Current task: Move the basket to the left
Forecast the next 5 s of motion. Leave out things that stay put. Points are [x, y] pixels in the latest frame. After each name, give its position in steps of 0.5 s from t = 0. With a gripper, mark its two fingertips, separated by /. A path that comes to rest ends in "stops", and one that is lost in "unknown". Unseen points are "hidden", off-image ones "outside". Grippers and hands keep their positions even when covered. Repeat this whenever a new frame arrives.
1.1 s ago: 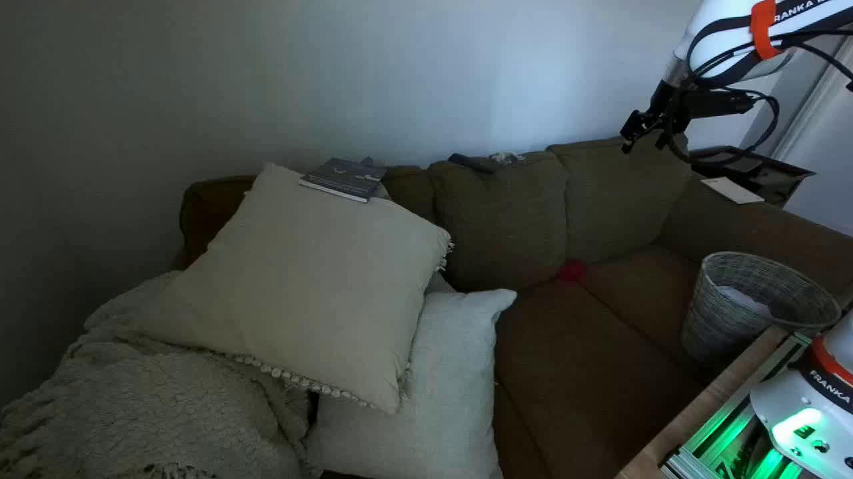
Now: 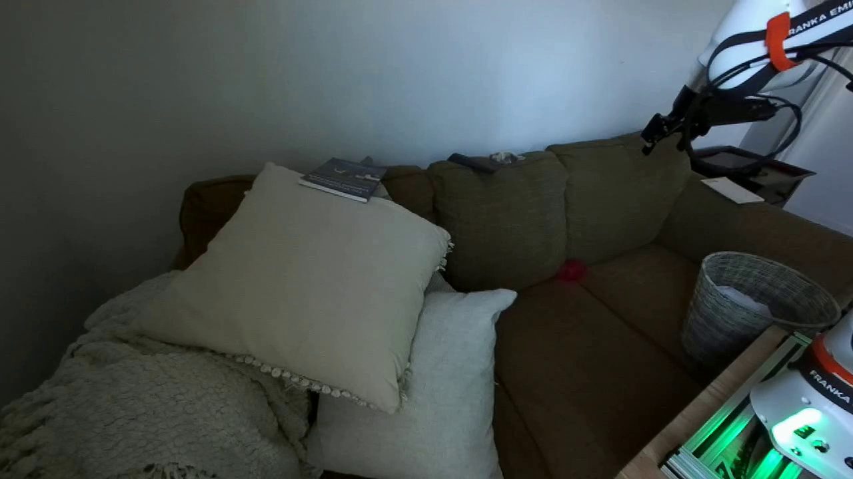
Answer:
gray wicker basket: [750, 309] [750, 309] [750, 309] [750, 309] [750, 309] [750, 309] [747, 310] [741, 310] [712, 295] [658, 275] [624, 275]
gripper: [678, 149]/[646, 153] [711, 207]/[682, 208] [724, 256]/[691, 247] [728, 276]/[692, 269] [722, 278]/[686, 273] [704, 284]/[673, 278] [696, 294]/[684, 292] [696, 296]/[692, 296] [682, 284]/[678, 286] [615, 282]/[612, 285] [598, 281]/[596, 284]

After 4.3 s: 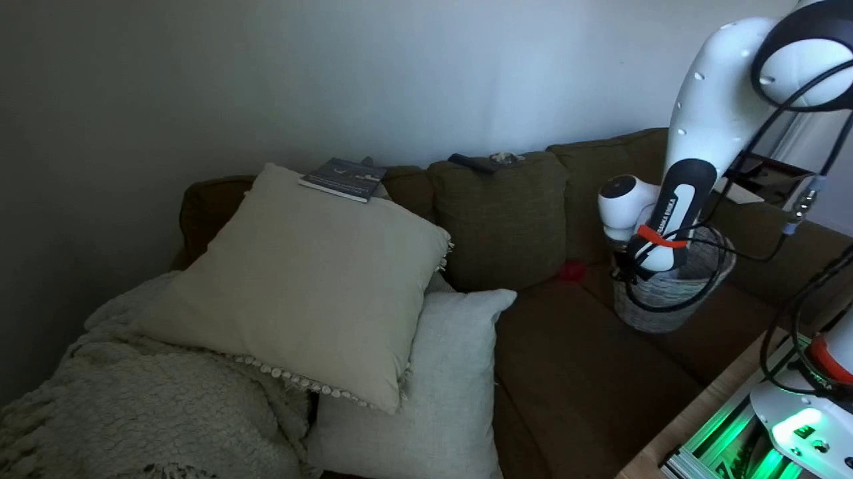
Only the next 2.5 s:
gray wicker basket: [669, 275] [635, 275] [601, 275] [555, 286] [518, 303] [514, 304]
gripper: [638, 280]/[635, 282] [595, 283]/[593, 286] [599, 283]/[597, 286] [556, 305]/[556, 309] [521, 327]/[521, 331] [509, 293]/[512, 315]

